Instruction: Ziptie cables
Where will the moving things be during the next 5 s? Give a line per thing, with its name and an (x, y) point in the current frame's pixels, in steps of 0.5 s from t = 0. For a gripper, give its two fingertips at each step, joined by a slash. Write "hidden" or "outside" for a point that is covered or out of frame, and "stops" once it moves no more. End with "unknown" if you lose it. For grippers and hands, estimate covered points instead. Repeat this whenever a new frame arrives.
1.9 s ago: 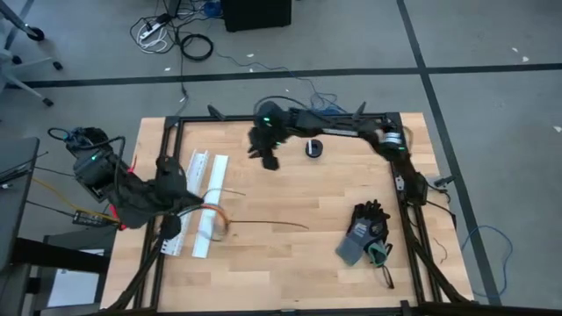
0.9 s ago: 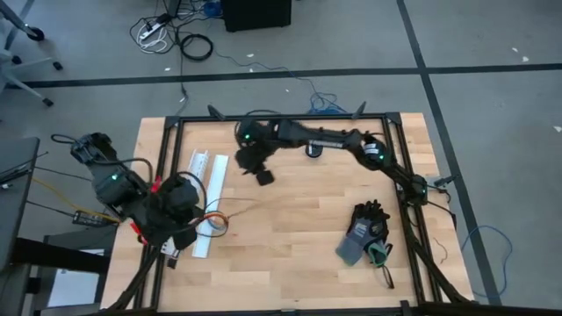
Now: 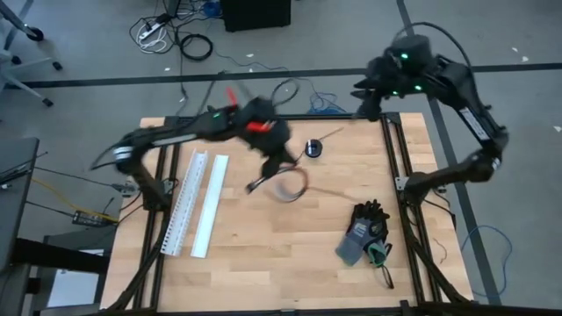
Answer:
multicolored wire bundle with zip ties: (280, 183) (313, 181) (306, 186) (298, 191) (292, 196) stops
white slotted cable duct: (185, 203) (185, 203) (185, 203) (185, 203) (185, 203) (185, 203) (185, 203) (185, 203) (192, 190) (200, 173) (220, 169)
robot's left gripper: (299, 164)/(299, 164) (313, 158)/(313, 158) (274, 190)/(274, 190) (272, 198)/(271, 204) (251, 165)/(251, 174) (214, 147)/(220, 153) (201, 165)/(207, 170) (195, 170)/(203, 177) (199, 175)/(205, 181) (209, 170)/(209, 170) (248, 138)/(248, 138)
robot's right gripper: (350, 94)/(353, 87) (345, 104)/(347, 98) (340, 115)/(342, 110) (338, 111)/(340, 105) (339, 112)/(341, 107) (327, 125)/(329, 119) (314, 153)/(315, 143) (313, 162)/(314, 144) (313, 164)/(314, 147) (314, 164)/(315, 148) (325, 151)/(330, 135)

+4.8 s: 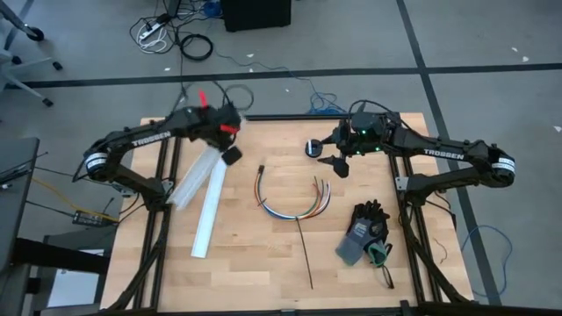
white slotted cable duct: (205, 163) (242, 176) (251, 213) (253, 255) (264, 255) (276, 255) stops
robot's left gripper: (230, 144)/(230, 144) (259, 170)/(259, 170) (278, 248)/(278, 248) (282, 259)/(282, 259) (302, 268)/(302, 269) (315, 259)/(312, 268) (263, 218)/(261, 228) (250, 200)/(250, 207) (258, 191)/(254, 200) (261, 188)/(255, 195) (259, 189)/(258, 189)
robot's right gripper: (318, 159)/(320, 143) (330, 148)/(334, 133) (329, 152)/(334, 137) (326, 157)/(330, 144) (320, 166)/(325, 153) (320, 165)/(325, 152) (321, 171)/(324, 157) (321, 179)/(322, 164) stops

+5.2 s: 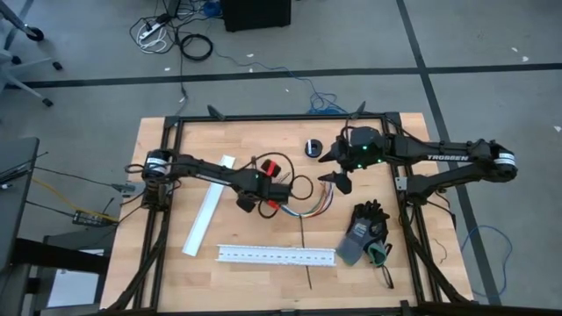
multicolored wire bundle with zip ties: (301, 195) (284, 166) (281, 159) (278, 152) (277, 152) (274, 155) (277, 182) (274, 220) (269, 236) (270, 238) (271, 240)
robot's left gripper: (262, 182)/(262, 182) (273, 149)/(273, 149) (268, 131)/(268, 131) (268, 137)/(268, 137) (266, 139)/(266, 139) (263, 141)/(263, 141) (256, 173)/(256, 173) (234, 226)/(234, 226) (227, 250)/(227, 250) (234, 259)/(234, 259) (241, 253)/(241, 253)
robot's right gripper: (318, 178)/(318, 162) (338, 183)/(336, 166) (329, 189)/(331, 171) (301, 181)/(306, 162) (286, 173)/(292, 154) (285, 163)/(289, 154) (300, 184)/(300, 183) (304, 229)/(304, 228) (301, 239)/(301, 238) (304, 241)/(304, 240) (318, 246)/(318, 246)

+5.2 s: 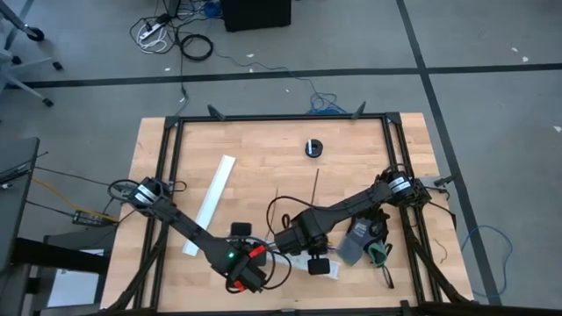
white slotted cable duct: (283, 259) (281, 260) (279, 261) (278, 262) (275, 264) (273, 265) (271, 265) (270, 263) (270, 260) stops
robot's left gripper: (244, 253)/(244, 253) (245, 252)/(245, 252) (243, 246)/(243, 246) (242, 244)/(241, 244) (232, 238)/(232, 238) (232, 236)/(232, 236) (234, 238)/(234, 238) (233, 236)/(233, 236) (235, 236)/(235, 236) (234, 237)/(234, 237) (233, 240)/(233, 240)
robot's right gripper: (324, 250)/(324, 250) (326, 268)/(325, 267) (327, 267)/(326, 258) (349, 266)/(347, 254) (324, 301)/(323, 290) outside (316, 314)/(316, 314) (318, 254)/(318, 254) (316, 234)/(316, 234) (349, 217)/(349, 217) (344, 222)/(344, 222)

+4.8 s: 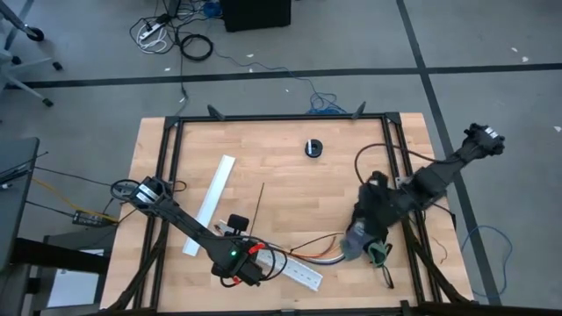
multicolored wire bundle with zip ties: (281, 246) (281, 246) (281, 246) (281, 246) (281, 247) (280, 251) (276, 256) stops
robot's right gripper: (354, 207)/(354, 207) (329, 235)/(329, 234) (324, 259)/(322, 248) (324, 264)/(322, 252) (323, 256)/(323, 256) (319, 270)/(319, 270) (323, 293)/(323, 293) (319, 304)/(317, 297) outside/(321, 314) (323, 312)/(323, 312) (316, 300)/(316, 300)

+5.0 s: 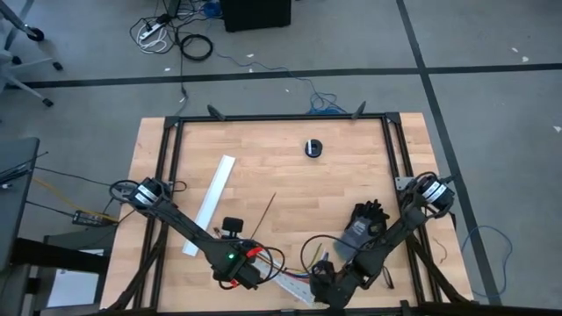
multicolored wire bundle with zip ties: (272, 256) (269, 243) (268, 233) (268, 233) (268, 233) (268, 234) (267, 232) (263, 226) (259, 226) stops
white slotted cable duct: (270, 267) (260, 252) (253, 242) stops
robot's left gripper: (231, 243)/(231, 243) (231, 243)/(231, 243) (228, 240)/(228, 240) (225, 238)/(225, 238) (224, 239)/(224, 239) (225, 241)/(225, 241) (225, 241)/(225, 241) (225, 244)/(225, 244) (220, 241)/(220, 241) (219, 240)/(218, 244) (216, 232)/(213, 241)
robot's right gripper: (316, 300)/(316, 300) (311, 260)/(311, 260) (329, 225)/(329, 225) (312, 266)/(312, 266) (305, 268)/(305, 266) (305, 272)/(306, 260) (307, 258)/(307, 257) (314, 242)/(314, 242) (318, 249)/(318, 249) (319, 251)/(319, 251) (320, 253)/(320, 253)

